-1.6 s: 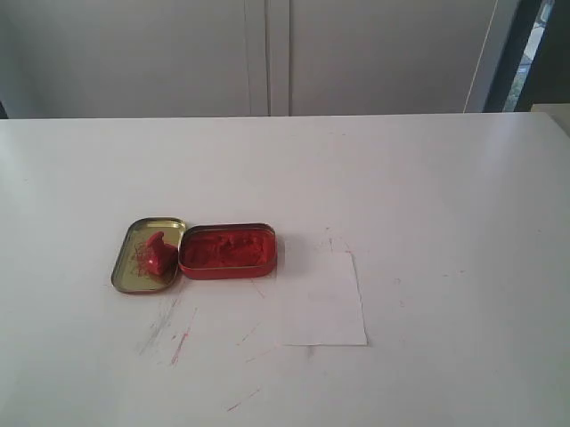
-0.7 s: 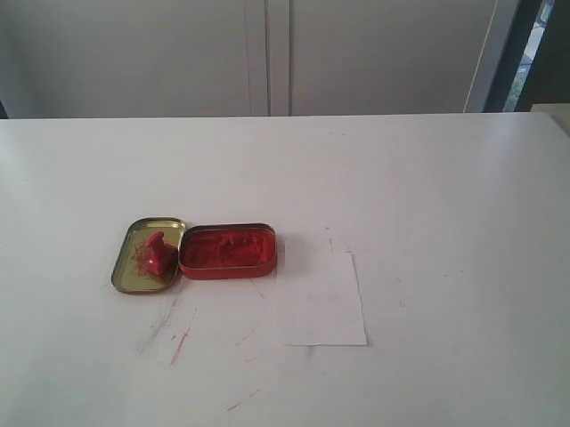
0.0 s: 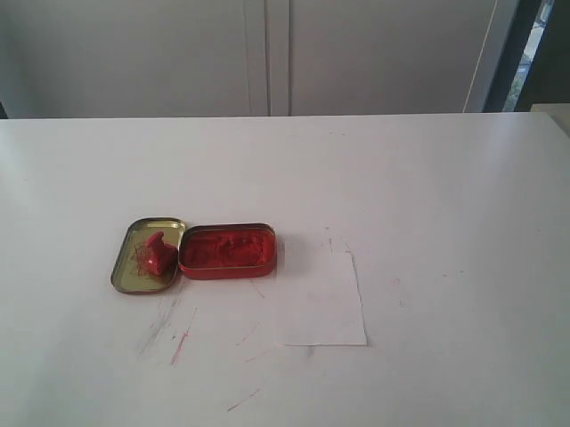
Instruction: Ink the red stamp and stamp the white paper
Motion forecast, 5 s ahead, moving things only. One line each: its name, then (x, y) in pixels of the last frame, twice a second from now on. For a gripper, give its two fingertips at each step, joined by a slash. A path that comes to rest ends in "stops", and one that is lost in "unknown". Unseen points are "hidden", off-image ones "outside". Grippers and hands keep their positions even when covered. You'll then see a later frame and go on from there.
robot's left gripper: outside outside outside outside outside outside (50, 226)/(53, 227) (128, 223)/(131, 224) (139, 223)/(142, 223) (134, 228)/(161, 235) (147, 242)/(172, 250)

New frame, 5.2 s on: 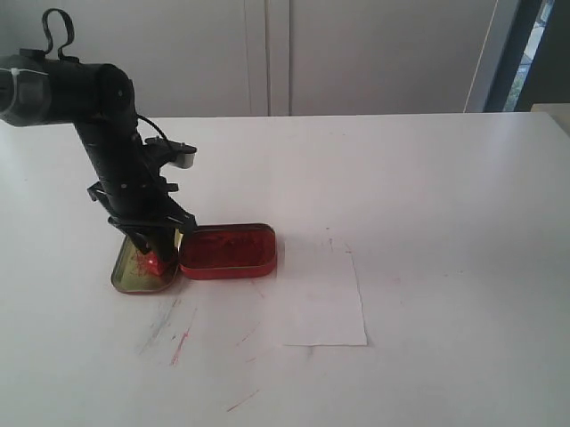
red stamp: (159, 254) (159, 255) (158, 254) (156, 223) (177, 223) (199, 223) (223, 228) (239, 238) (241, 243) stops
robot's left gripper: (148, 251)/(173, 259) (154, 255)/(167, 259) (154, 255)/(167, 259) (151, 225)/(164, 229) (165, 230)/(177, 236) (195, 224)/(205, 233) (218, 223)/(224, 233) (236, 235)/(242, 246) (239, 240)/(244, 251) (243, 246)/(248, 256) (241, 253)/(247, 262)

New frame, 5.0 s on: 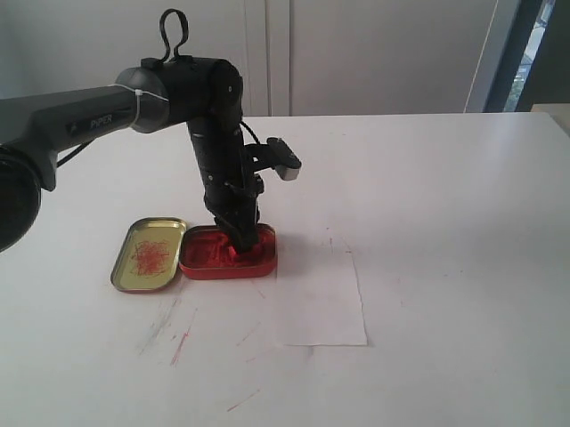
red stamp: (242, 246) (242, 246) (242, 246) (242, 245) (233, 239) (230, 234) (236, 233) (235, 237) (232, 240) (233, 237) (237, 233)
red ink pad tin: (228, 251) (228, 251) (228, 251) (229, 251) (219, 244) (216, 240) (223, 240) (221, 245) (218, 250) (219, 247) (222, 245)
gold tin lid: (148, 254) (148, 254) (148, 254) (149, 254) (140, 254) (134, 254) stops
robot's left gripper: (241, 253)/(247, 262) (239, 252)/(245, 261) (240, 256)/(247, 264) (240, 255)/(247, 264) (235, 238)/(242, 247) (229, 222)/(235, 231) (236, 229)/(242, 238) (234, 233)/(239, 243) (230, 239)/(236, 248) (234, 223)/(240, 232) (234, 224)/(240, 233)

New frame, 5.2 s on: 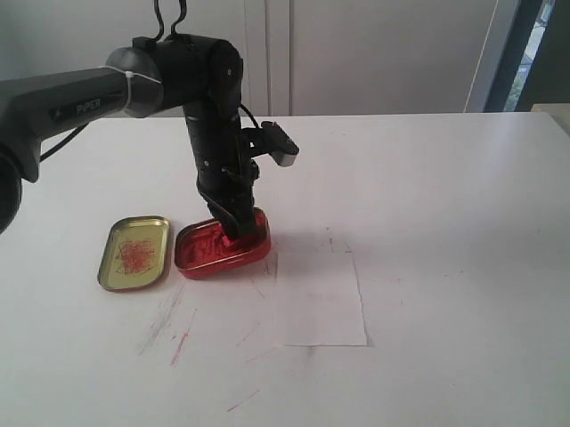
red stamp: (238, 231) (239, 238) (246, 224) (250, 221) (288, 236) (314, 244) (302, 270) (301, 275) (308, 287) (310, 290) (312, 293)
robot's left gripper: (234, 230)/(240, 239) (236, 237)/(243, 246) (242, 222)/(249, 230) (244, 219)/(251, 227) (284, 227)/(291, 237) (310, 239)/(315, 250) (302, 266)/(306, 278) (301, 267)/(304, 280) (306, 279)/(309, 292) (309, 281)/(312, 295) (311, 288)/(314, 302)

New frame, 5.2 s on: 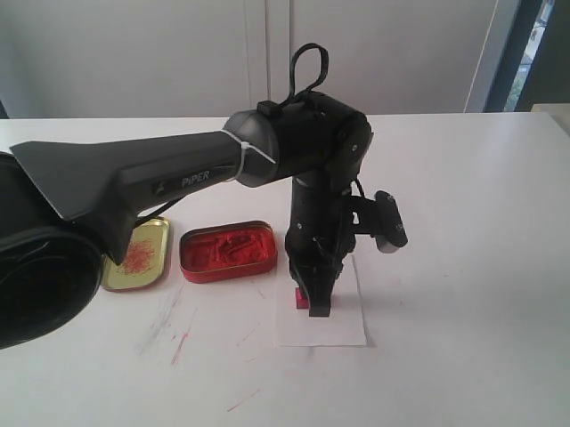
red stamp: (313, 294) (316, 293) (317, 293) (317, 293) (317, 293) (317, 293) (318, 286) (319, 277) (321, 269) (310, 247) (304, 192)
robot's left gripper: (312, 290)/(315, 303) (314, 298)/(317, 311) (315, 301)/(318, 314) (315, 299)/(318, 313) (314, 300)/(317, 313) (315, 293)/(318, 306) (314, 289)/(317, 302) (314, 276)/(316, 289) (321, 263)/(324, 276) (310, 247)/(315, 259) (301, 188)/(310, 195)

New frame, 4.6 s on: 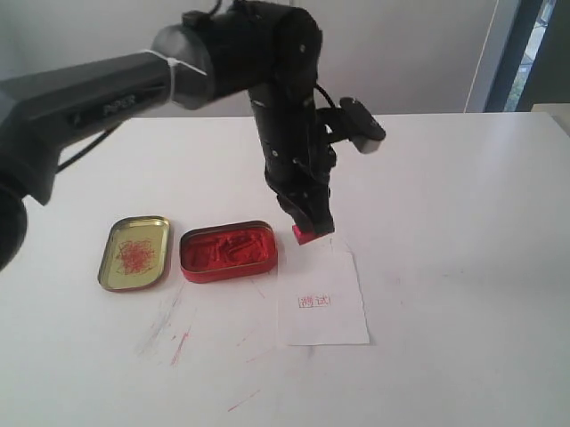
red stamp: (308, 227) (303, 183) (261, 181) (219, 180) (175, 173) (147, 176) (149, 246) (148, 310) (142, 319) (133, 323) (128, 326)
robot's left gripper: (306, 225)/(313, 236) (297, 182)/(307, 188) (271, 161)/(281, 163) (223, 180)/(233, 179) (171, 178)/(181, 174) (142, 182)/(149, 176) (152, 255)/(158, 248) (139, 319)/(147, 312) (133, 325)/(143, 318) (110, 333)/(132, 316) (72, 308)/(89, 293)

